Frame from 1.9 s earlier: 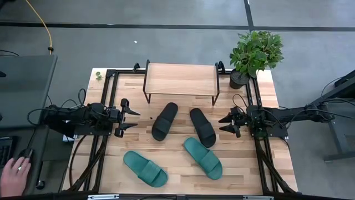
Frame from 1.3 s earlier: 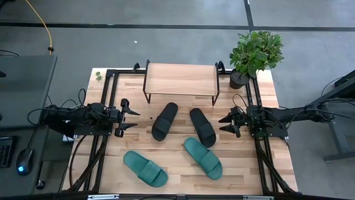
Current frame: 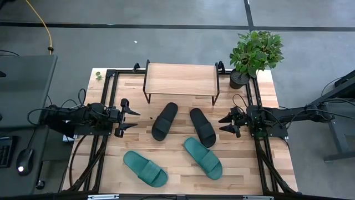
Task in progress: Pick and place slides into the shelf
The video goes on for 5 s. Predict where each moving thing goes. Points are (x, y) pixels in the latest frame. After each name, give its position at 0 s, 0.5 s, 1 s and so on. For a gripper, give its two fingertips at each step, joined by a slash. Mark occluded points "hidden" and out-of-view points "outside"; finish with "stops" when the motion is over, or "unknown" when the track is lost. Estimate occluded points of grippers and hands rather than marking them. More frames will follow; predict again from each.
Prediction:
robot's left gripper: (140, 116)/(139, 124) (140, 116)/(139, 124) (140, 116)/(139, 124) (140, 116)/(139, 124) (140, 116)/(139, 124) (139, 111)/(137, 119) (136, 105)/(135, 113) (135, 98)/(136, 105) (137, 95)/(138, 102) (136, 90)/(138, 96) (136, 88)/(137, 94)
robot's right gripper: (219, 128)/(218, 122) (219, 128)/(218, 122) (218, 126)/(218, 118) (218, 126)/(217, 117) (218, 126)/(218, 117) (217, 122)/(218, 114) (217, 120)/(217, 113) (219, 112)/(221, 103) (220, 110)/(222, 99) (214, 117)/(217, 108) (210, 131)/(214, 123)

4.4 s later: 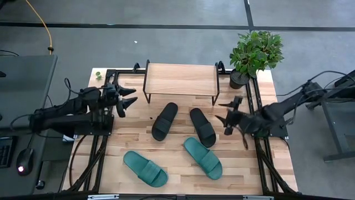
robot's right gripper: (215, 115)/(218, 105) (211, 129)/(214, 120) (210, 139)/(212, 130) (212, 139)/(214, 131) (213, 137)/(215, 129) (212, 134)/(215, 126) (210, 133)/(212, 125) (210, 131)/(212, 124) (209, 131)/(212, 124) (210, 128)/(210, 127) (210, 127)/(210, 127)

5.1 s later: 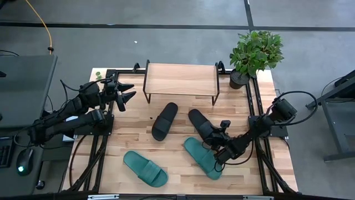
black slide sandal: (203, 127) (201, 123) (197, 120) (200, 112) (205, 97) (207, 85) (209, 76) (206, 79) (207, 77) (206, 77) (204, 78)
robot's right gripper: (210, 126)/(210, 126) (208, 121)/(208, 121) (205, 119)/(205, 119) (208, 111)/(208, 111) (214, 98)/(214, 98) (221, 85)/(221, 85) (219, 76)/(219, 76) (215, 81)/(215, 81) (216, 79)/(216, 79) (215, 80)/(215, 80) (211, 79)/(211, 79)

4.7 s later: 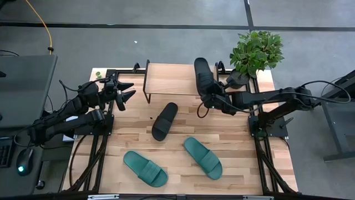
robot's right gripper: (212, 79)/(212, 79) (211, 79)/(211, 79) (213, 79)/(213, 79) (215, 80)/(215, 80) (215, 80)/(216, 79) (214, 82)/(217, 79) (213, 83)/(218, 79) (210, 85)/(216, 80) (215, 86)/(220, 82) stops

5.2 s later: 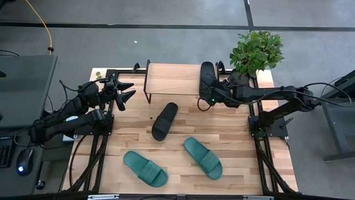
robot's left gripper: (134, 85)/(137, 91) (134, 85)/(137, 91) (135, 85)/(137, 91) (138, 97)/(137, 105) (137, 106)/(135, 113) (139, 111)/(136, 119) (139, 112)/(137, 120) (147, 116)/(145, 124) (153, 124)/(151, 132) (157, 125)/(155, 132) (158, 128)/(157, 135)
robot's right gripper: (213, 87)/(218, 82) (212, 90)/(217, 85) (203, 98)/(208, 92) (202, 100)/(206, 94) (201, 100)/(206, 93) (197, 103)/(201, 97) (187, 108)/(190, 102) stops

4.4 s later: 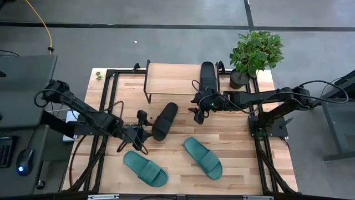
robot's left gripper: (156, 125)/(154, 133) (158, 127)/(157, 135) (158, 130)/(157, 137) (159, 127)/(157, 134) (159, 126)/(157, 133) (159, 127)/(157, 134) (160, 124)/(158, 130) (163, 121)/(161, 127) (163, 119)/(162, 125) (163, 120)/(162, 123) (162, 122)/(162, 122)

